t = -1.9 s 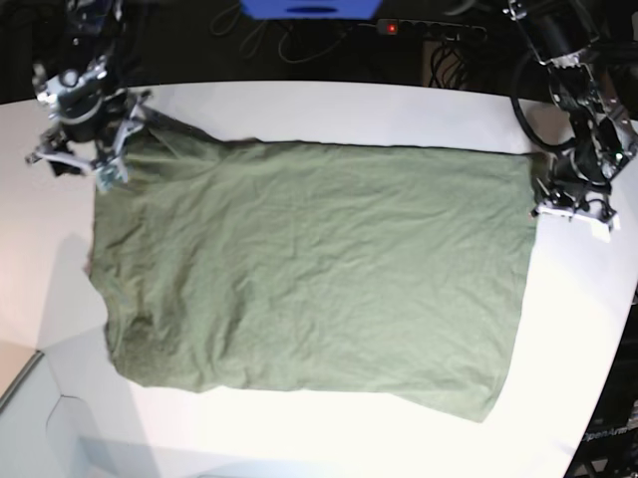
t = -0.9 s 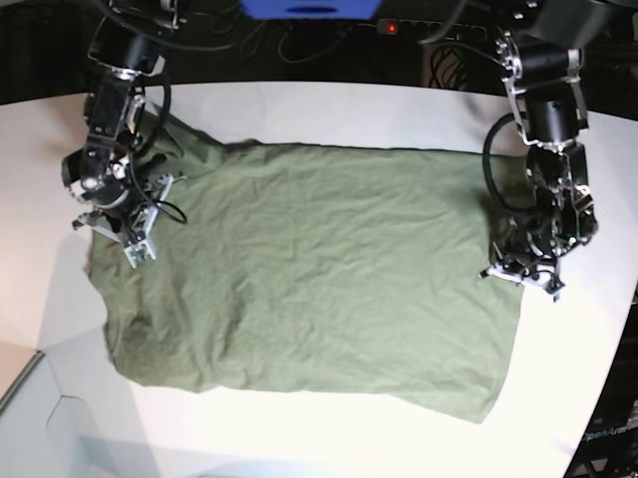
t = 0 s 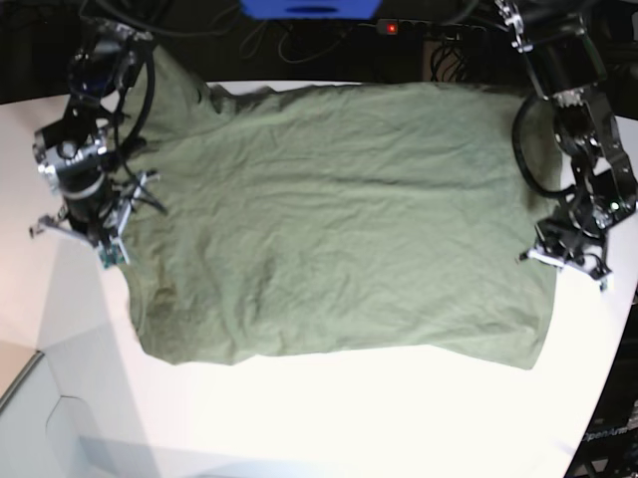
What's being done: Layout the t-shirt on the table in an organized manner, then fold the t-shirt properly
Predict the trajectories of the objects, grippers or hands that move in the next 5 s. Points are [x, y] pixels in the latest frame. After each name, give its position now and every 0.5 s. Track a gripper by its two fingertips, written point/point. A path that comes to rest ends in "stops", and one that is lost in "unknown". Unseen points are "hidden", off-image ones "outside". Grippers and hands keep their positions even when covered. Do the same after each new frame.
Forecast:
green t-shirt: [331, 217] [331, 217] [331, 217] [331, 217] [329, 217] [325, 216] [332, 215] [334, 209] [335, 203] stops
robot's left gripper: [542, 262]/[542, 262] [534, 259]/[534, 259] [546, 245]/[546, 245] [550, 241]/[550, 241] [549, 240]/[549, 240] [549, 242]/[549, 242] [542, 243]/[542, 243] [542, 251]/[542, 251] [544, 268]/[544, 268] stops
robot's right gripper: [110, 245]/[108, 246] [169, 343]/[140, 359] [168, 371]/[136, 378] [151, 331]/[120, 335] [149, 323]/[145, 324] [124, 341]/[121, 342] [167, 281]/[164, 283] [175, 208]/[172, 211] [149, 173]/[146, 177] [134, 204]/[114, 228] [124, 312]/[98, 326]

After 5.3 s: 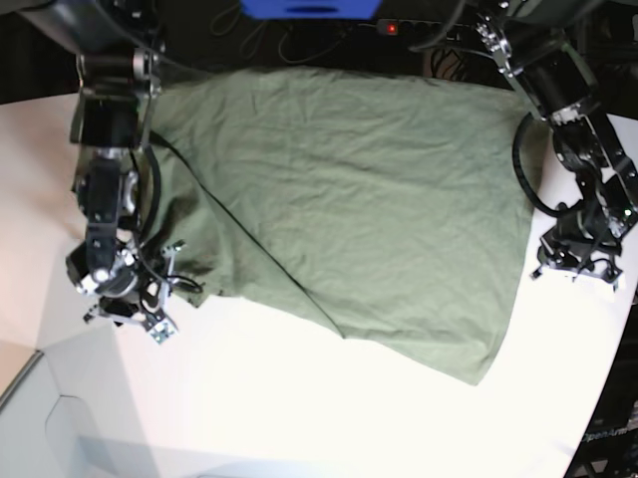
green t-shirt: [334, 200] [334, 200] [328, 203] [322, 209] [319, 210] [313, 211] [309, 211] [312, 211] [339, 216] [326, 219] [315, 219]
robot's left gripper: [544, 267]/[544, 267] [545, 267]/[545, 267] [545, 265]/[545, 265] [543, 257]/[543, 258] [544, 262]/[544, 262] [520, 289]/[520, 290] [482, 246]/[481, 247] [512, 228]/[512, 228] [530, 226]/[530, 226] [523, 250]/[523, 250] [502, 272]/[502, 272]
robot's right gripper: [166, 293]/[144, 308] [170, 281]/[150, 294] [145, 309]/[144, 310] [125, 429]/[123, 430] [155, 381]/[146, 384] [215, 330]/[215, 331] [231, 349]/[210, 363] [253, 306]/[234, 322] [254, 270]/[235, 288] [189, 287]/[170, 300] [159, 377]/[138, 390]

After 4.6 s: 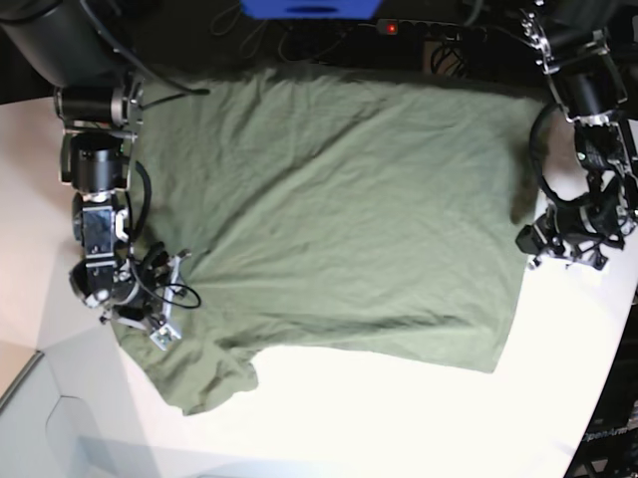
green t-shirt: [321, 219] [314, 219] [311, 219] [311, 223] [315, 230] [316, 231] [316, 232] [317, 233] [318, 234] [319, 236] [319, 240]
robot's left gripper: [522, 254]/[522, 255] [495, 278]/[494, 278] [522, 261]/[522, 261] [505, 270]/[505, 270] [518, 281]/[518, 281] [522, 329]/[522, 329] [506, 240]/[506, 240] [525, 265]/[525, 265] [539, 315]/[539, 315] [515, 231]/[515, 231] [523, 240]/[523, 241]
robot's right gripper: [179, 295]/[160, 309] [144, 363]/[123, 376] [110, 240]/[109, 240] [144, 242]/[143, 242] [141, 286]/[140, 286] [110, 286]/[109, 286] [116, 235]/[115, 235] [118, 216]/[117, 216] [125, 200]/[125, 200] [134, 193]/[133, 193] [152, 189]/[151, 190]

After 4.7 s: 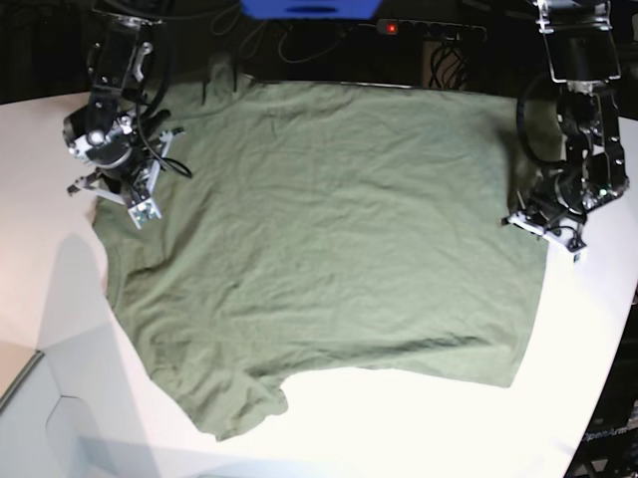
green t-shirt: [319, 236] [319, 242] [319, 248] [319, 254] [319, 258] [317, 259] stops
robot's left gripper: [515, 225]/[514, 225] [524, 256]/[524, 256] [515, 280]/[515, 280] [543, 248]/[543, 249] [535, 206]/[535, 206] [532, 193]/[532, 193] [559, 220]/[558, 220] [560, 229]/[560, 229] [562, 220]/[555, 222] [578, 170]/[546, 182] [583, 135]/[555, 151]
robot's right gripper: [144, 185]/[144, 185] [151, 197]/[151, 197] [136, 235]/[135, 235] [136, 191]/[136, 191] [140, 222]/[139, 223] [90, 232]/[90, 232] [143, 265]/[143, 265] [120, 283]/[119, 283] [93, 210]/[83, 213] [55, 133]/[26, 136] [60, 103]/[26, 104]

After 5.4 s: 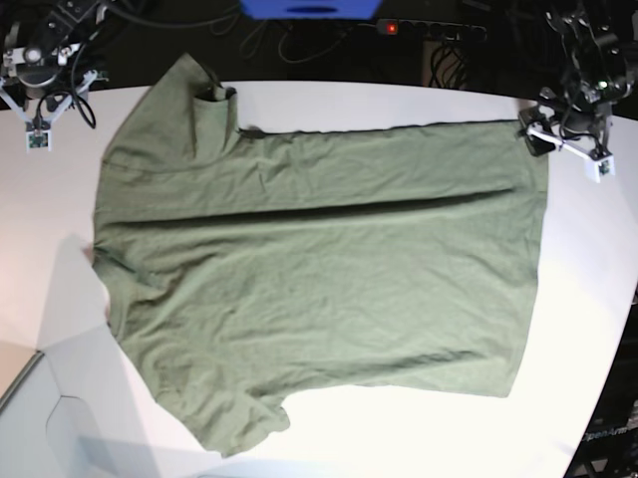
robot's left gripper: [563, 142]/[531, 153] [558, 130]/[528, 141] [547, 142]/[546, 142] [547, 147]/[545, 147] [547, 147]/[545, 147] [547, 147]/[545, 148] [546, 148]/[545, 149] [543, 148]/[542, 148] [549, 146]/[548, 146] [554, 170]/[553, 171] [556, 190]/[555, 190]
robot's right gripper: [64, 103]/[30, 104] [64, 98]/[30, 99] [76, 102]/[41, 105] [140, 97]/[103, 110] [154, 104]/[116, 118] [158, 96]/[121, 109] [170, 102]/[133, 113] [181, 98]/[144, 108] [166, 106]/[165, 107] [148, 126]/[146, 126] [128, 160]/[127, 160]

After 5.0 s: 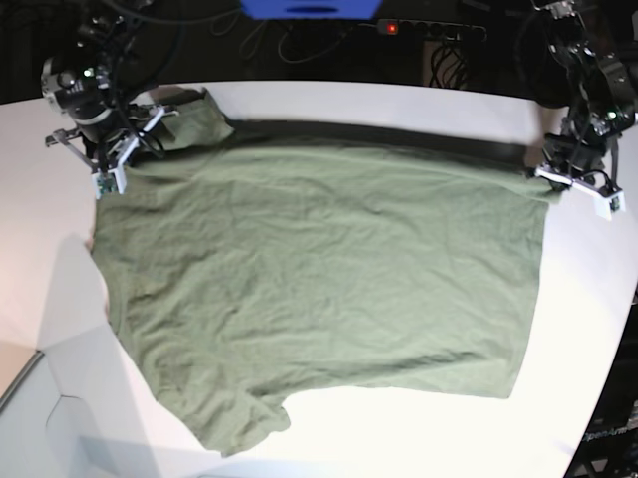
green t-shirt: [310, 263] [310, 278] [312, 295] [312, 300] stops
robot's left gripper: [556, 190]/[555, 190] [559, 218]/[558, 219] [556, 239]/[555, 240] [554, 258]/[553, 259] [552, 255]/[550, 256] [548, 253]/[547, 254] [556, 248]/[542, 258] [559, 237]/[541, 248] [563, 215]/[547, 227] [564, 210]/[548, 222] [555, 216]/[540, 227]
robot's right gripper: [128, 160]/[127, 160] [127, 203]/[125, 204] [134, 248]/[133, 248] [147, 262]/[146, 262] [152, 272]/[151, 272] [153, 276]/[152, 277] [167, 271]/[137, 278] [141, 253]/[110, 256] [139, 247]/[108, 251] [135, 247]/[103, 251] [123, 255]/[91, 260]

